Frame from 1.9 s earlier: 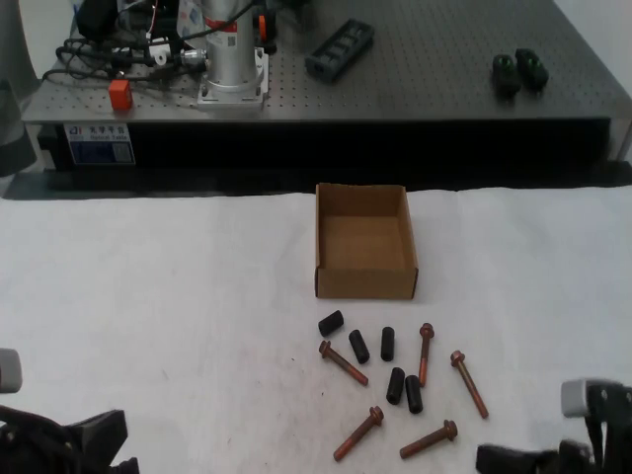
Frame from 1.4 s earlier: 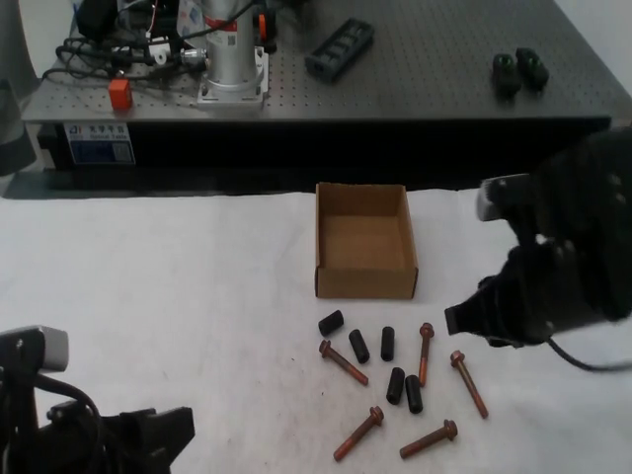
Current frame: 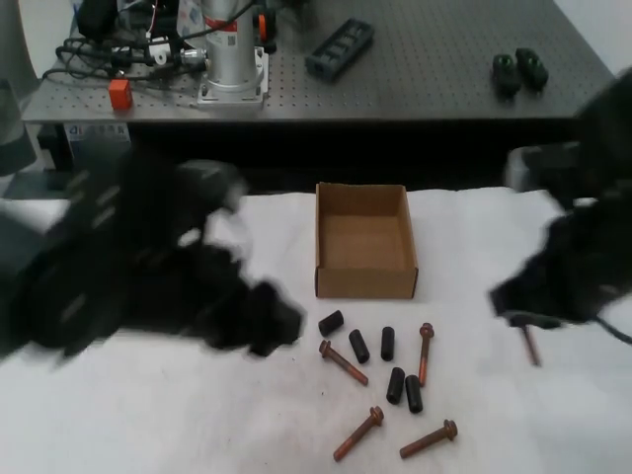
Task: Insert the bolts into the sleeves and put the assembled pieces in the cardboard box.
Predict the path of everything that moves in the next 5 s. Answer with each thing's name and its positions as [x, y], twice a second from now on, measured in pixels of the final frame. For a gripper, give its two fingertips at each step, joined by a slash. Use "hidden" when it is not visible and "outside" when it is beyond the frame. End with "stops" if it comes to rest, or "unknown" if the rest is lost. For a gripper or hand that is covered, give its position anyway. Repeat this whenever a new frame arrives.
copper bolt: [522, 333] [571, 381] [609, 420] [607, 420] [606, 420] [504, 311] [406, 200] [396, 212] [375, 171] [361, 142] [384, 185]
black sleeve: [331, 323] [331, 323] [331, 323] hidden hidden hidden [373, 299] [380, 284] [368, 192] [362, 126] hidden
left gripper: [235, 318]/[282, 320] [283, 311]/[316, 318] [322, 308]/[342, 320] [323, 318]/[339, 337] [327, 333]/[336, 345] [309, 224]/[323, 228] [375, 302]/[384, 315] [382, 290]/[390, 304] [367, 198]/[380, 208] [357, 129]/[373, 136] [375, 175]/[391, 177]
right gripper: [513, 321]/[529, 322] [558, 368]/[570, 377] [593, 405]/[602, 422] [592, 405]/[601, 422] [591, 405]/[600, 423] [496, 290]/[499, 302] [406, 175]/[400, 189] [398, 185]/[391, 199] [439, 176]/[433, 192] [486, 212]/[480, 226] [524, 384]/[525, 397]

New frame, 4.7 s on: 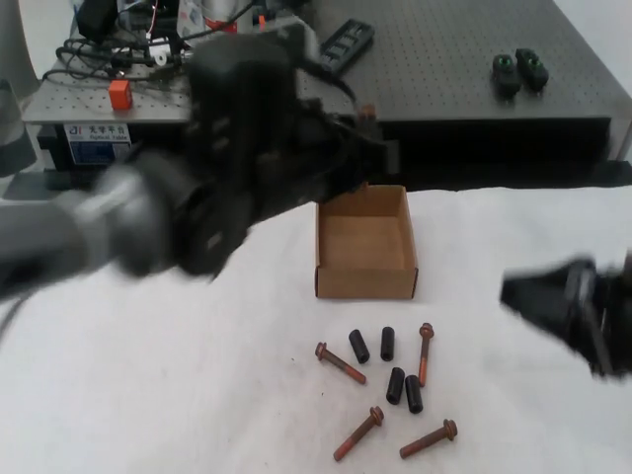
copper bolt: [365, 150] [388, 203] [397, 251] [397, 251] [397, 251] [397, 251] hidden hidden [397, 251] stops
copper bolt: [425, 355] [425, 355] [425, 355] [426, 355] [449, 352] [526, 334] [556, 332] [505, 274] [435, 186] [432, 178] [432, 196]
black sleeve: [367, 137] hidden [397, 247] [397, 247] [397, 247] [397, 247] hidden hidden [397, 247] stops
black sleeve: [395, 386] [395, 386] [395, 386] [395, 386] [395, 386] [395, 386] [395, 386] hidden [429, 324] [426, 273] [424, 259]
left gripper: [359, 139]/[376, 143] [374, 191]/[394, 193] [362, 225]/[394, 224] [291, 181]/[331, 180] [287, 299]/[326, 305] [369, 368]/[399, 372] [384, 382]/[409, 389] [386, 351]/[404, 356] [422, 329]/[436, 338] [426, 278]/[440, 286] [424, 263]/[438, 270]
right gripper: [510, 282]/[504, 294] [522, 387]/[530, 398] [504, 384]/[531, 390] [425, 332]/[456, 332] [441, 348]/[454, 348] [517, 324]/[532, 325] [547, 317]/[559, 321] [499, 256]/[502, 265] [433, 168]/[429, 178] [429, 158]/[424, 169] [428, 176]/[422, 186]

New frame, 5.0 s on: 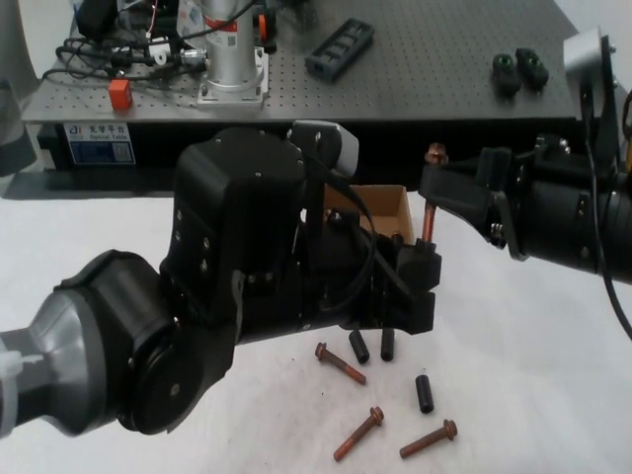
copper bolt: [432, 198] hidden hidden hidden [381, 251] [381, 251] [381, 251] [381, 251] [381, 251] hidden hidden
black sleeve: [424, 259] [418, 235] [403, 240] [389, 245] [380, 248] [380, 248] [380, 248] [380, 248] [380, 248] hidden hidden
black sleeve: [387, 344] [387, 344] [387, 344] [387, 344] [387, 344] [387, 344] [396, 346] [412, 338] [476, 305] hidden hidden
left gripper: [424, 263]/[437, 270] [418, 239]/[432, 245] [398, 241]/[416, 245] [379, 243]/[401, 246] [334, 230]/[362, 232] [251, 196]/[285, 197] [237, 263]/[279, 260] [259, 286]/[302, 282] [306, 355]/[345, 355] [372, 419]/[397, 431] [352, 435]/[370, 458]
right gripper: [428, 177]/[422, 188] [421, 188]/[411, 199] [451, 247]/[453, 256] [481, 306]/[494, 313] [466, 337]/[490, 341] [383, 325]/[416, 323] [387, 349]/[411, 347] [406, 350]/[421, 348] [487, 335]/[502, 336] [564, 422]/[579, 428] [578, 448]/[594, 454]

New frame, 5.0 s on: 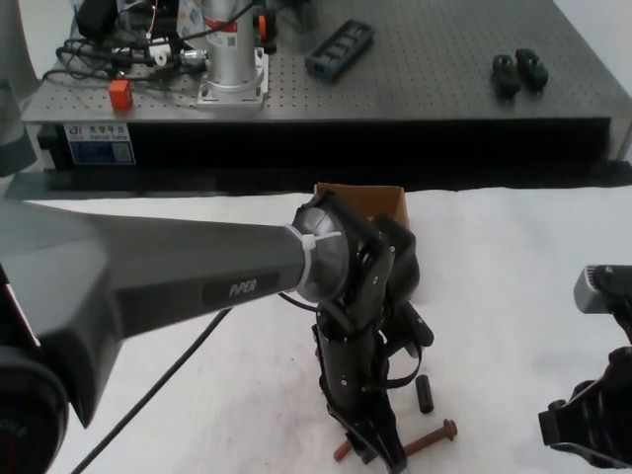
copper bolt: [359, 433] [357, 427] [369, 317] [375, 254] [374, 246] [380, 254] [425, 224] [378, 239] hidden hidden hidden
black sleeve: hidden hidden hidden [373, 363] [378, 325] [382, 302] [426, 208] [378, 231] hidden hidden hidden
left gripper: [352, 435]/[370, 458] [354, 425]/[363, 435] [366, 302]/[378, 309] [373, 231]/[385, 237] [372, 221]/[384, 226] [375, 233]/[394, 239] [360, 238]/[380, 244] [337, 270]/[355, 278] [332, 276]/[349, 284] [331, 276]/[347, 284] [331, 293]/[348, 301]
right gripper: [578, 448]/[594, 454] [577, 448]/[592, 454] [441, 406]/[443, 419] [371, 368]/[365, 382] [375, 332]/[369, 344] [379, 308]/[372, 320] [421, 214]/[415, 222] [371, 229]/[383, 232] [359, 274]/[373, 274] [356, 325]/[370, 324] [356, 355]/[370, 353]

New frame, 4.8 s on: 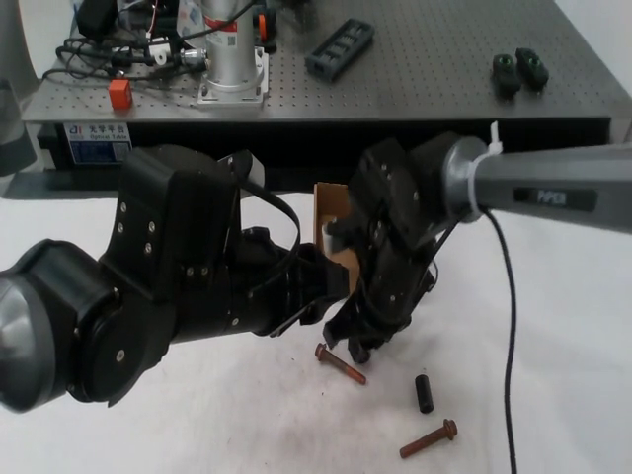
copper bolt: [430, 439] [430, 439] [430, 439] [430, 439] [428, 435] [404, 332] [378, 180] [387, 172] [397, 198] [408, 185] [375, 206]
black sleeve: [358, 347] [365, 343] [489, 309] [567, 297] [571, 310] [540, 318] [440, 315] [388, 274] [398, 221] [408, 173] [374, 197]
left gripper: [330, 276]/[347, 283] [334, 319]/[351, 328] [384, 394]/[401, 414] [416, 440]/[429, 463] [418, 435]/[426, 449] [399, 322]/[410, 332] [376, 156]/[390, 161] [387, 146]/[399, 152] [394, 154]/[412, 160] [376, 163]/[398, 171] [325, 214]/[344, 222]
right gripper: [354, 356]/[367, 355] [360, 353]/[374, 351] [483, 316]/[498, 317] [560, 303]/[575, 306] [564, 317]/[579, 320] [534, 322]/[542, 329] [436, 315]/[431, 327] [383, 276]/[376, 288] [392, 223]/[386, 234] [402, 177]/[407, 185] [368, 207]/[381, 209]

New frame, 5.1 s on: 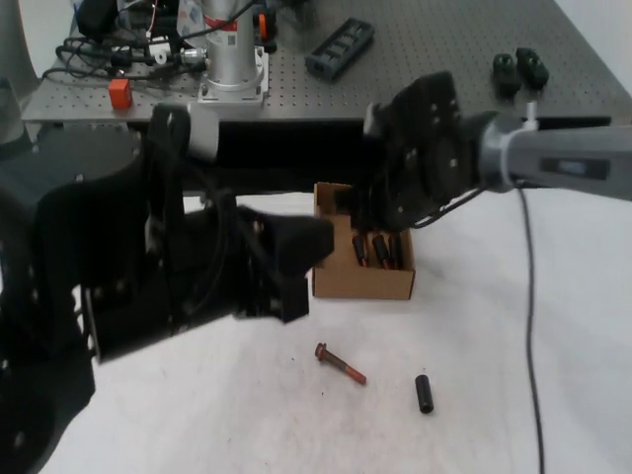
copper bolt: [362, 219] [332, 251] [330, 258] [335, 258] [340, 258] [341, 258] [341, 258] hidden hidden hidden hidden
copper bolt: [341, 363] [341, 363] [354, 334] [370, 296] [386, 259] hidden hidden hidden hidden [627, 359] [541, 226]
black sleeve: [361, 211] [331, 249] [329, 257] [334, 257] [340, 257] [341, 257] [341, 257] hidden hidden [341, 257] hidden
black sleeve: [424, 394] [424, 394] [424, 394] [424, 394] [424, 394] [424, 394] [424, 394] [424, 396] [424, 397] [427, 367] [459, 303]
left gripper: [313, 230]/[331, 238] [305, 238]/[321, 245] [306, 249]/[322, 256] [309, 261]/[326, 270] [311, 274]/[330, 283] [366, 326]/[398, 338] [409, 371]/[446, 383] [414, 392]/[440, 397] [419, 412]/[435, 412] [423, 384]/[437, 383] [459, 315]/[471, 325]
right gripper: [355, 221]/[369, 222] [346, 224]/[373, 223] [354, 233]/[378, 232] [365, 244]/[384, 243] [376, 254]/[390, 255] outside outside outside outside [616, 331]/[612, 342] [540, 193]/[533, 207]

